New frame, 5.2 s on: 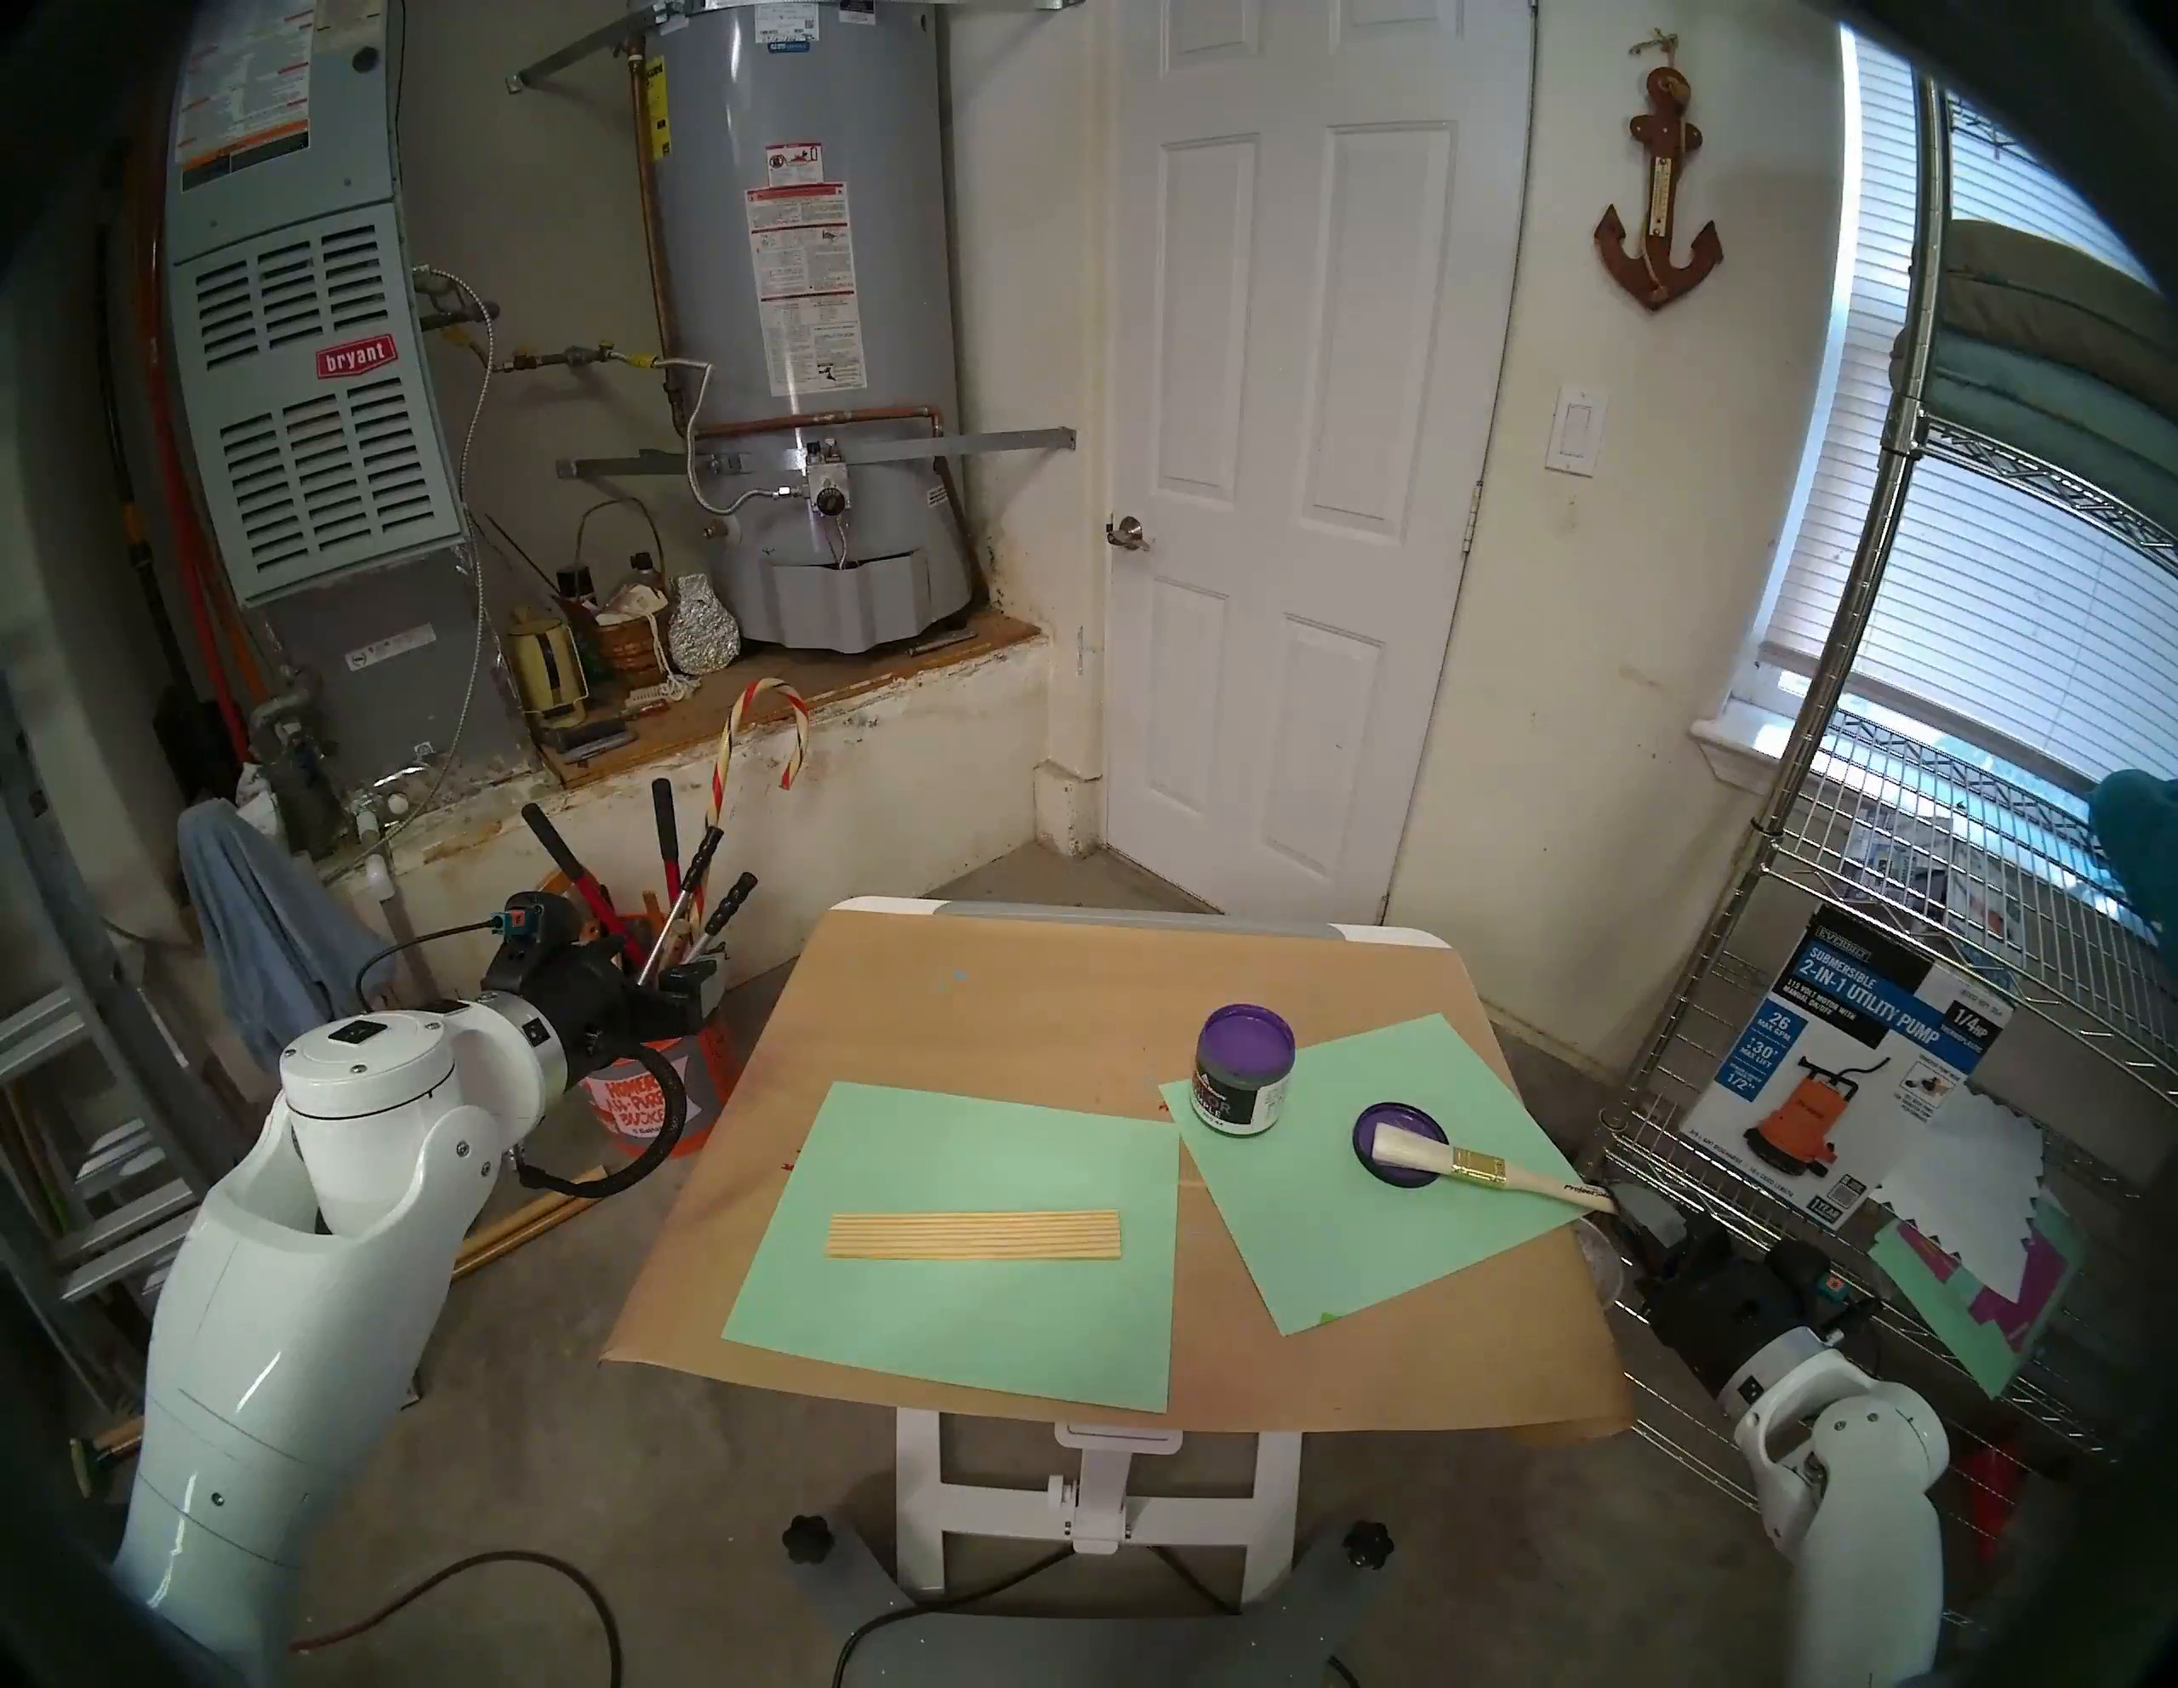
wooden paintbrush: (1497, 1174) (1501, 1171) (1521, 1160) (1545, 1120) (1562, 1028) (1579, 936) (1492, 925) (1420, 924) (1386, 926) (1371, 911) (1344, 924)
robot's right gripper: (1603, 1199)/(1602, 1174) (1615, 1180)/(1615, 1171) (1643, 1154)/(1644, 1151) (1674, 1112)/(1675, 1110) (1743, 1005)/(1744, 1003) (1715, 900)/(1714, 898) (1619, 851)/(1617, 850) (1516, 850)/(1514, 849) (1468, 855)/(1465, 855) (1439, 844)/(1436, 844) (1422, 847)/(1418, 846)

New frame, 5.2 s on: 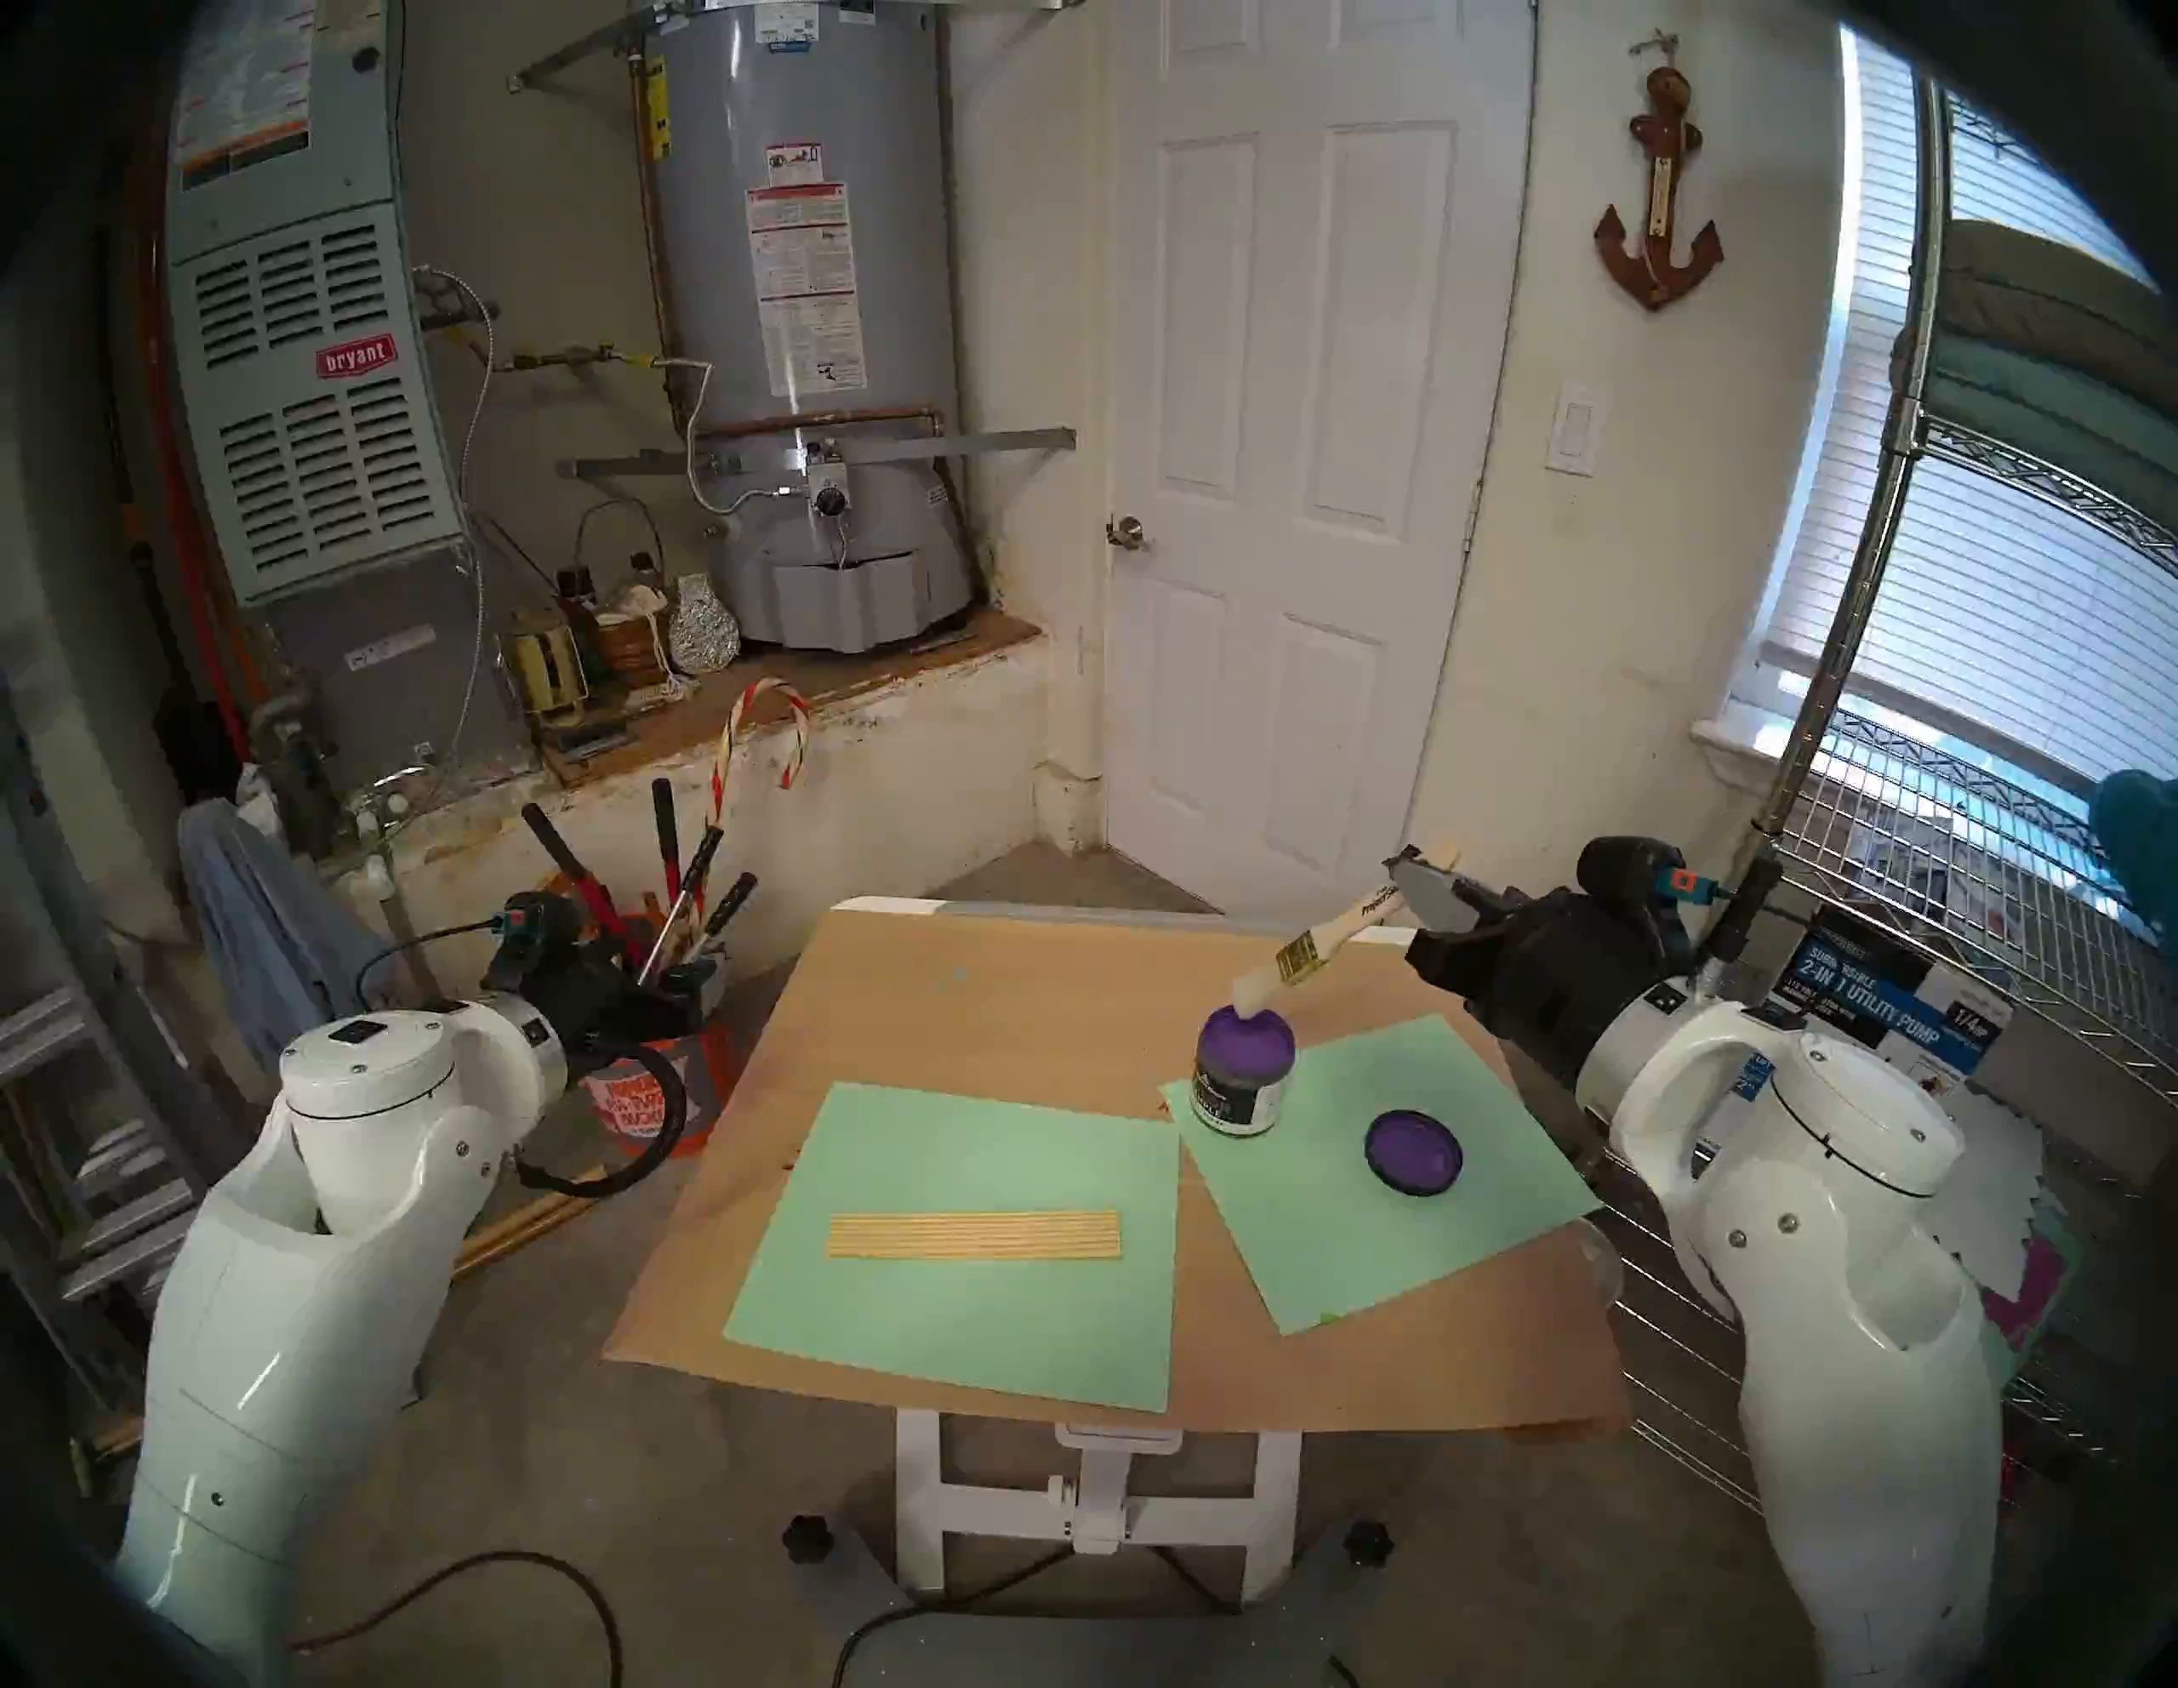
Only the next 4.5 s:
wooden paintbrush: (1331, 936) (1334, 970) (1310, 984) (1302, 995) (1293, 1006) (1302, 1003) stops
robot's right gripper: (1406, 860)/(1402, 860) (1402, 898)/(1398, 897) (1377, 912)/(1374, 912) (1348, 923)/(1344, 923) (1324, 944)/(1319, 945) (1340, 952)/(1337, 953) (1374, 922)/(1370, 922) stops

